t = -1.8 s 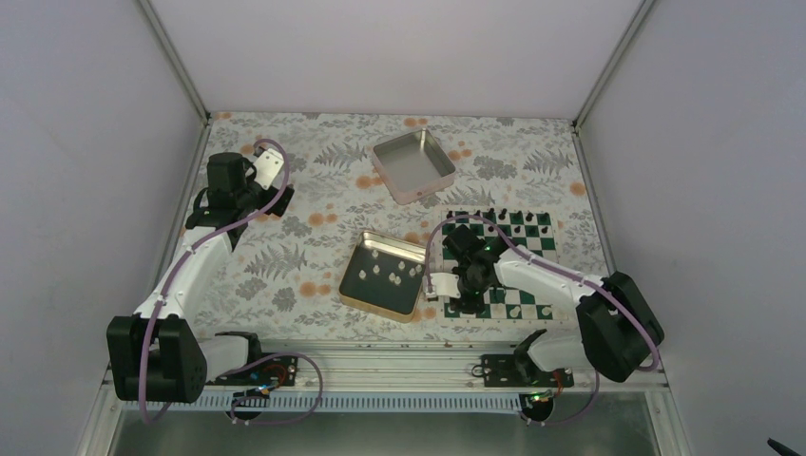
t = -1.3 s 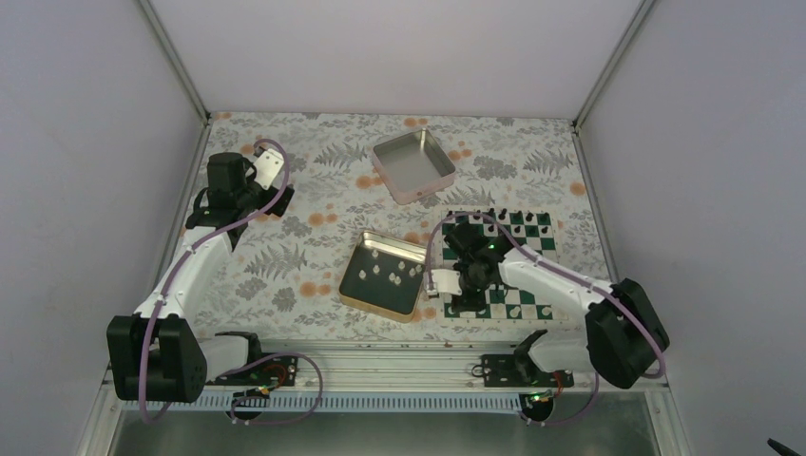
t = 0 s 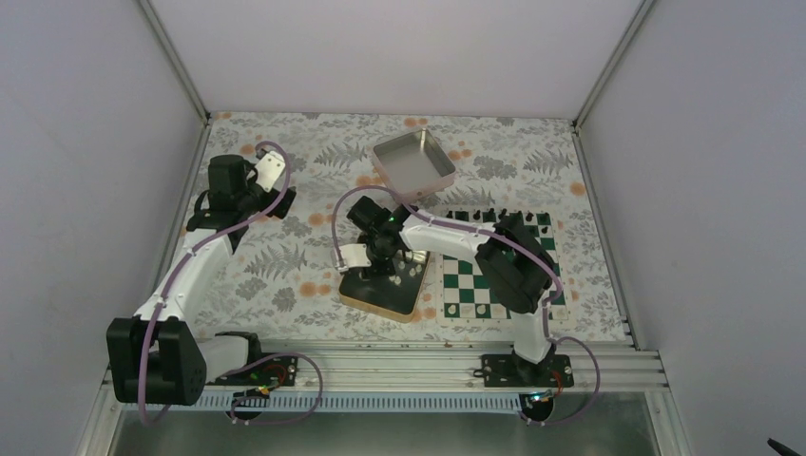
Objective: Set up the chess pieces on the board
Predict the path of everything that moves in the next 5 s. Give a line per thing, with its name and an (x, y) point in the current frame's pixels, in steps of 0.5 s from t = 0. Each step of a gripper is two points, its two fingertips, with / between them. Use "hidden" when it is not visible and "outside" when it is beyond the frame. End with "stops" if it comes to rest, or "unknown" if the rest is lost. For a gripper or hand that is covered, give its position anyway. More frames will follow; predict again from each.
white chess pawn: (363, 273) (363, 273) hidden hidden hidden hidden hidden hidden hidden hidden (451, 295)
robot's right gripper: (364, 279)/(361, 266) (361, 276)/(359, 269) (364, 270)/(364, 268) (432, 269)/(432, 267) (452, 291)/(452, 289) (448, 293)/(448, 291) (450, 298)/(450, 296) (451, 294)/(451, 292) (443, 280)/(444, 265) (392, 259)/(391, 249) (380, 271)/(378, 264)

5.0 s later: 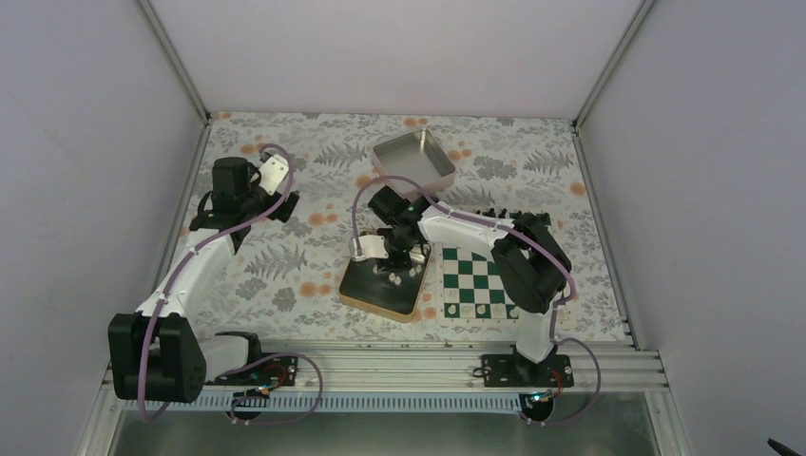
white chess pawn: (377, 270) (377, 270) (377, 270) hidden hidden (466, 295) stops
robot's right gripper: (380, 271)/(378, 264) (377, 271)/(375, 264) (377, 267)/(377, 265) (440, 251)/(441, 249) (466, 288)/(467, 286) (466, 293)/(466, 291) (466, 295)/(466, 290) (451, 261)/(452, 248) (391, 260)/(389, 250) (382, 259)/(381, 248) (373, 254)/(372, 245)

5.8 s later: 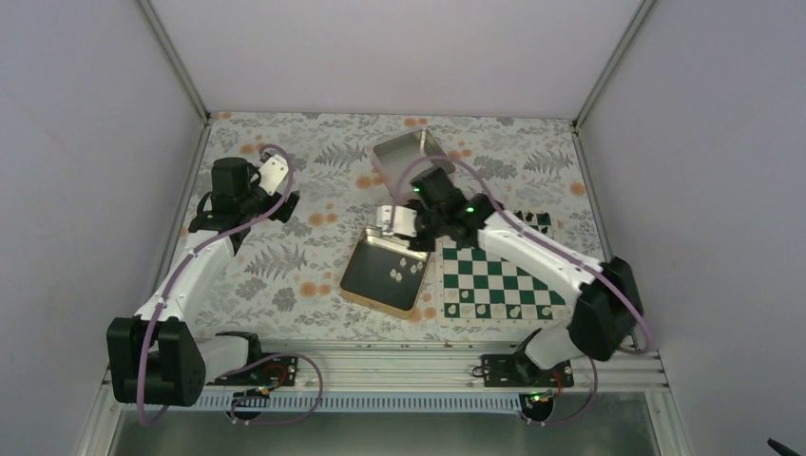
robot's right gripper: (397, 232)/(397, 230) (475, 264)/(476, 262) (477, 287)/(478, 286) (479, 293)/(479, 291) (479, 296)/(479, 294) (478, 294)/(480, 287) (479, 293)/(481, 286) (466, 258)/(468, 247) (407, 260)/(406, 249) (396, 276)/(394, 266) (392, 274)/(390, 265)

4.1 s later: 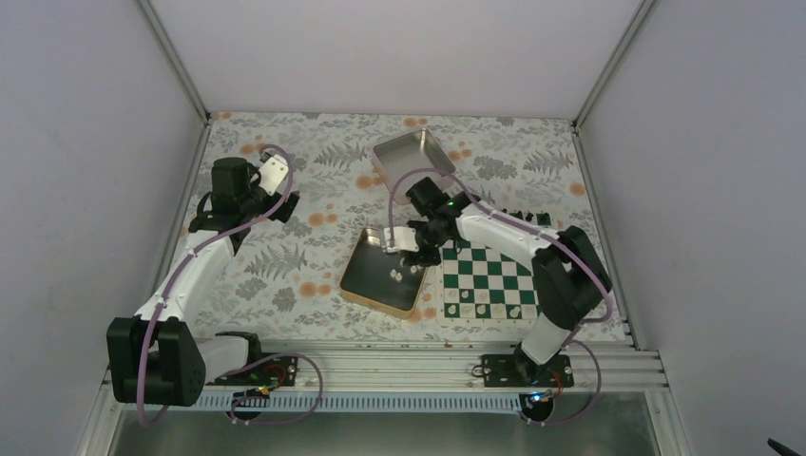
white chess pawn: (393, 273) (393, 273) (393, 273) (393, 273) hidden hidden hidden hidden (496, 295) stops
robot's right gripper: (405, 265)/(403, 254) (395, 275)/(393, 265) (392, 274)/(391, 265) (390, 268)/(389, 264) (437, 231)/(437, 228) (496, 272)/(497, 269) (496, 287)/(496, 285) (497, 291)/(498, 289) (497, 297)/(497, 295) (497, 293)/(497, 291) (496, 297)/(498, 288)

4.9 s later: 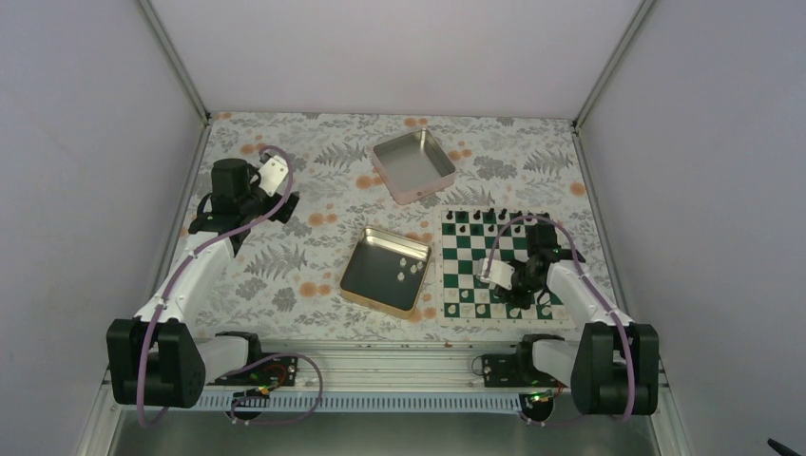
robot's right gripper: (496, 294)/(497, 291) (496, 278)/(500, 262) (444, 240)/(444, 230) (402, 267)/(401, 261) (401, 274)/(400, 269) (399, 276)/(398, 271) (399, 277)/(398, 274) (428, 252)/(428, 250) (508, 273)/(509, 271) (515, 286)/(516, 285) (515, 290)/(515, 288)

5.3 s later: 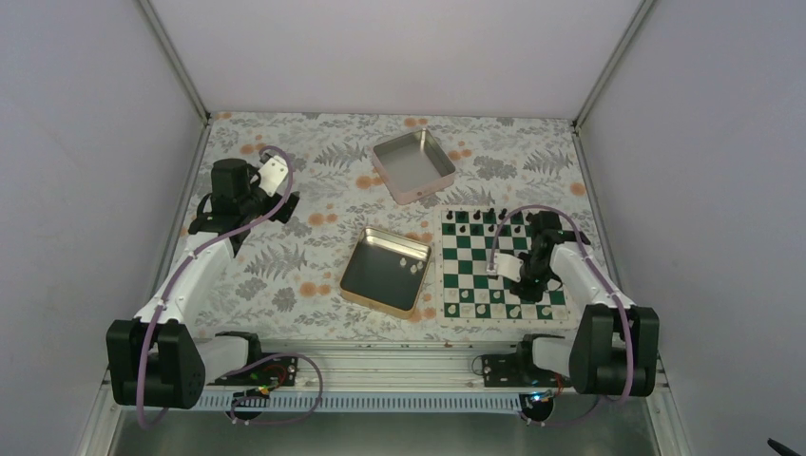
robot's right gripper: (513, 291)/(513, 289) (510, 295)/(510, 293) (509, 298)/(509, 295) (510, 293)/(510, 291) (509, 295)/(511, 286) (504, 265)/(506, 255) (417, 251)/(414, 239) (405, 263)/(403, 253) (403, 265)/(401, 256) (406, 261)/(406, 259) (481, 257)/(481, 255)

